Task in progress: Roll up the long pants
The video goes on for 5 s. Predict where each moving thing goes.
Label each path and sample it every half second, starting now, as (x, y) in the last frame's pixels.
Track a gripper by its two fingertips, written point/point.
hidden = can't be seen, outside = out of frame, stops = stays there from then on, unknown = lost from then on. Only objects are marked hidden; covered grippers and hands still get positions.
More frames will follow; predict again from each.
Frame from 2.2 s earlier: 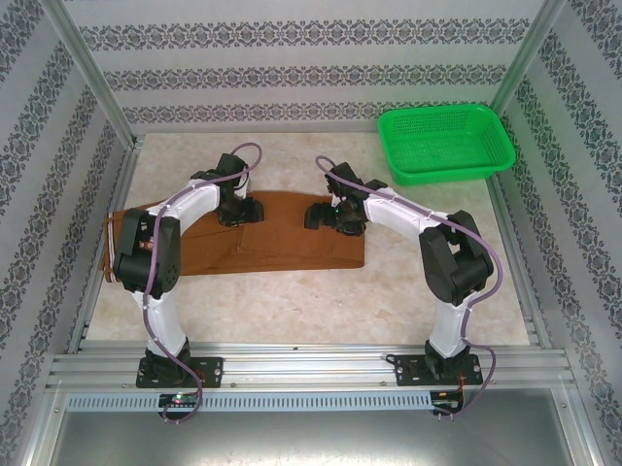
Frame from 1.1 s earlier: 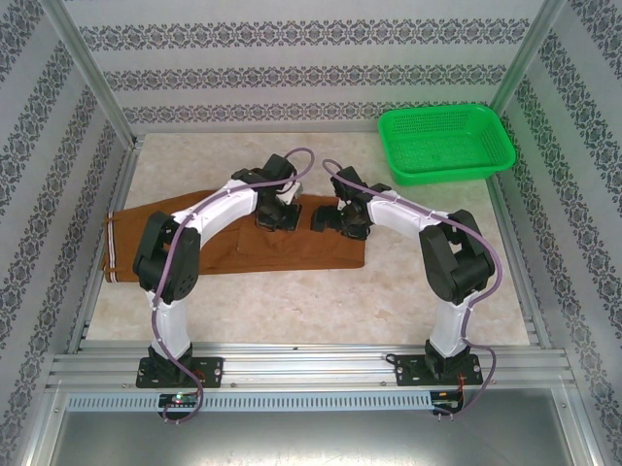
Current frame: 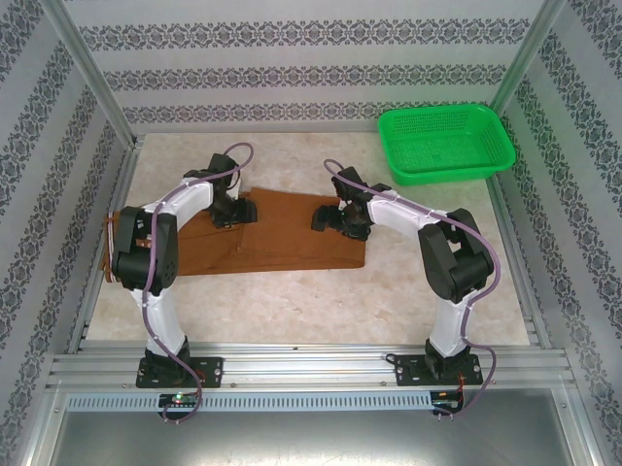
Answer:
brown long pants: (234, 235) (234, 234) (222, 228) (215, 224) (240, 228) (260, 230) (257, 228) (251, 224) (242, 226) (234, 232) (235, 232)
robot's left gripper: (234, 224)/(252, 222) (250, 230)/(250, 230) (213, 192)/(216, 190) (211, 218)/(218, 215) (217, 209)/(226, 205) (253, 219)/(262, 215) (276, 210)/(285, 207) (275, 205)/(276, 205) (171, 202)/(172, 202) (142, 231)/(154, 223) (188, 234)/(197, 228)
robot's right gripper: (319, 228)/(348, 235) (320, 228)/(349, 236) (334, 217)/(363, 226) (322, 218)/(349, 225) (354, 228)/(355, 228) (383, 227)/(392, 231) (380, 230)/(390, 234) (379, 229)/(391, 234) (370, 216)/(384, 221) (356, 213)/(371, 218) (324, 212)/(341, 217)

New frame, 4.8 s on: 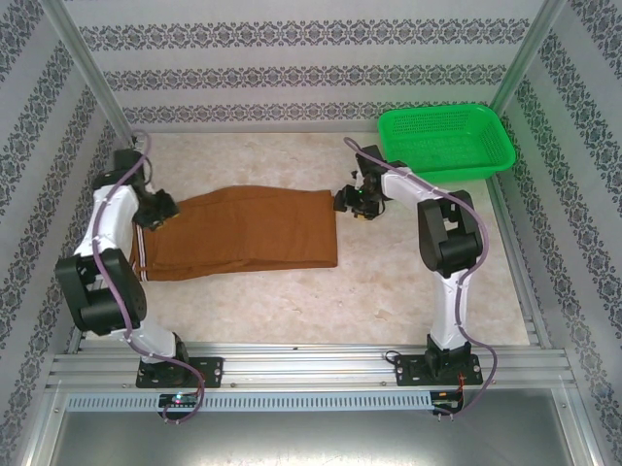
brown long pants: (234, 232) (236, 232) (258, 234) (262, 235) (264, 235) (257, 233) (247, 233) (250, 232) (263, 229) (273, 226) (284, 224)
robot's left gripper: (164, 222)/(174, 215) (197, 240)/(201, 237) (211, 234)/(220, 229) (178, 228)/(191, 220) (194, 226)/(194, 226) (178, 205)/(178, 205) (147, 219)/(157, 211) (205, 221)/(212, 218) (241, 195)/(241, 195) (283, 182)/(293, 179) (253, 140)/(286, 144)
robot's right gripper: (338, 211)/(355, 216) (330, 219)/(331, 219) (370, 224)/(386, 231) (362, 227)/(381, 234) (361, 223)/(379, 230) (361, 219)/(379, 226) (353, 218)/(372, 225) (333, 213)/(352, 219) (346, 252)/(347, 252) (308, 302)/(339, 295) (329, 248)/(362, 250)

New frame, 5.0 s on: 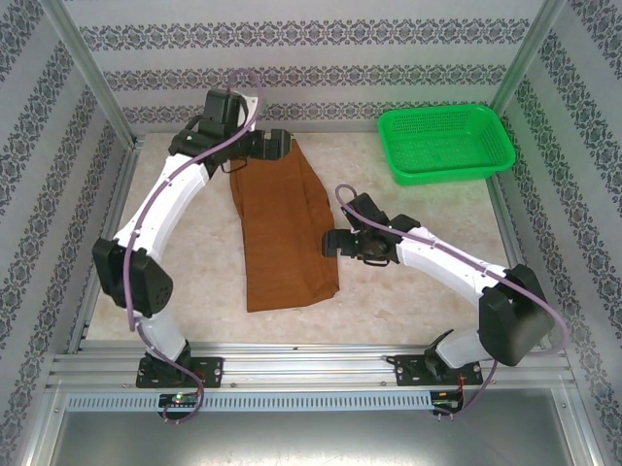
brown long pants: (284, 224) (284, 224) (284, 224) (284, 224) (289, 221) (289, 221) (289, 221) (289, 220) (296, 216) (297, 217) (295, 222)
robot's left gripper: (253, 140)/(286, 143) (268, 262)/(291, 290) (273, 285)/(289, 317) (276, 296)/(284, 314) (296, 290)/(299, 296) (288, 280)/(299, 300) (263, 287)/(276, 309) (269, 295)/(270, 295) (301, 289)/(302, 290) (300, 292)/(302, 293) (297, 299)/(298, 300)
robot's right gripper: (329, 248)/(362, 250) (360, 227)/(391, 238) (355, 228)/(385, 240) (355, 230)/(385, 242) (361, 240)/(391, 251) (374, 242)/(405, 255) (373, 245)/(403, 257) (372, 245)/(402, 258) (371, 245)/(400, 258) (361, 241)/(390, 256) (347, 265)/(362, 273)

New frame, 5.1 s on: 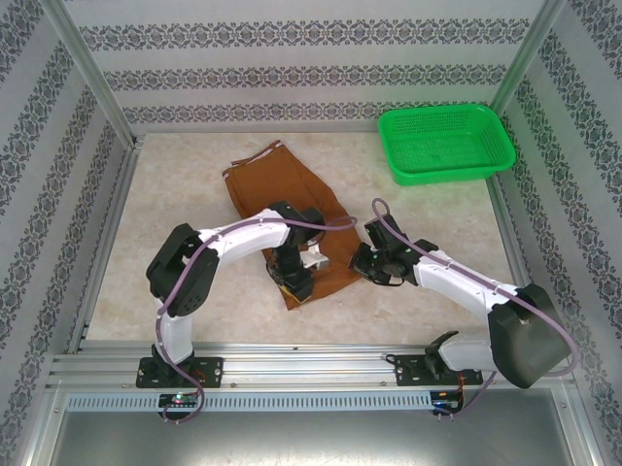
robot's left gripper: (294, 296)/(300, 301) (306, 281)/(321, 316) (310, 280)/(320, 306) (323, 293)/(323, 294) (332, 286)/(333, 286) (334, 286)/(335, 285) (318, 295)/(319, 295) (317, 292)/(318, 292) (311, 282)/(316, 284) (306, 244)/(322, 277) (311, 256)/(321, 289)
robot's right gripper: (353, 267)/(355, 269) (355, 265)/(357, 266) (355, 262)/(357, 263) (355, 243)/(370, 256) (357, 205)/(381, 225) (367, 250)/(391, 272) (354, 242)/(376, 263) (337, 255)/(361, 274) (339, 260)/(340, 261) (336, 257)/(338, 260) (340, 245)/(343, 247)

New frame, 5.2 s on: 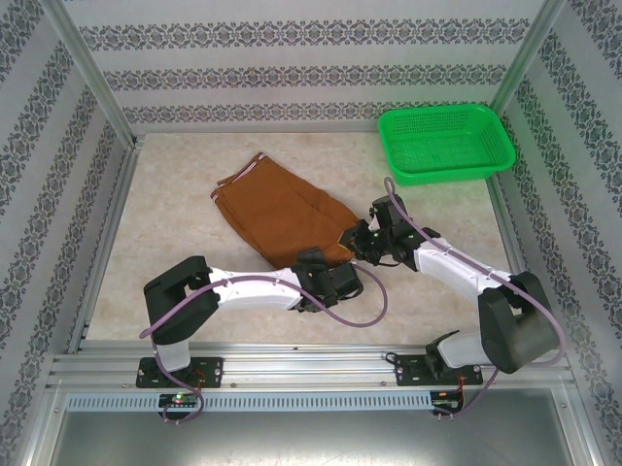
brown long pants: (290, 222) (297, 226) (304, 237) (308, 253) (313, 262) (316, 267) (317, 269) (312, 236) (310, 228) stops
robot's left gripper: (312, 257)/(322, 290) (320, 263)/(323, 274) (332, 292)/(333, 295) (339, 309)/(341, 311) (317, 268)/(335, 284) (312, 253)/(332, 269) (308, 251)/(329, 266) (306, 206)/(328, 216) (301, 216)/(325, 237) (309, 269)/(327, 297) (323, 276)/(337, 309)
robot's right gripper: (340, 243)/(343, 246) (348, 250)/(350, 252) (351, 238)/(364, 251) (357, 237)/(374, 252) (366, 251)/(384, 265) (372, 268)/(381, 275) (370, 278)/(384, 288) (372, 282)/(388, 293) (358, 284)/(375, 296) (359, 280)/(360, 281) (356, 270)/(358, 271)

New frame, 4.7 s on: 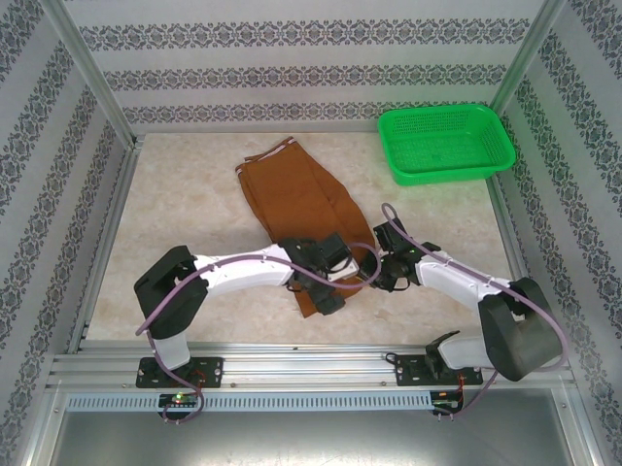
robot's left gripper: (317, 272)/(333, 302) (321, 278)/(335, 310) (331, 292)/(331, 293) (344, 291)/(344, 292) (343, 289)/(344, 290) (345, 283)/(345, 283) (329, 283)/(338, 288) (322, 254)/(337, 286) (336, 250)/(352, 284) (330, 272)/(344, 305) (333, 280)/(334, 282)
robot's right gripper: (358, 276)/(359, 277) (355, 265)/(357, 267) (359, 262)/(360, 263) (356, 230)/(375, 248) (366, 237)/(385, 255) (360, 253)/(379, 271) (361, 258)/(362, 259) (367, 261)/(369, 263) (365, 263)/(367, 265) (357, 257)/(358, 259) (360, 253)/(363, 257)

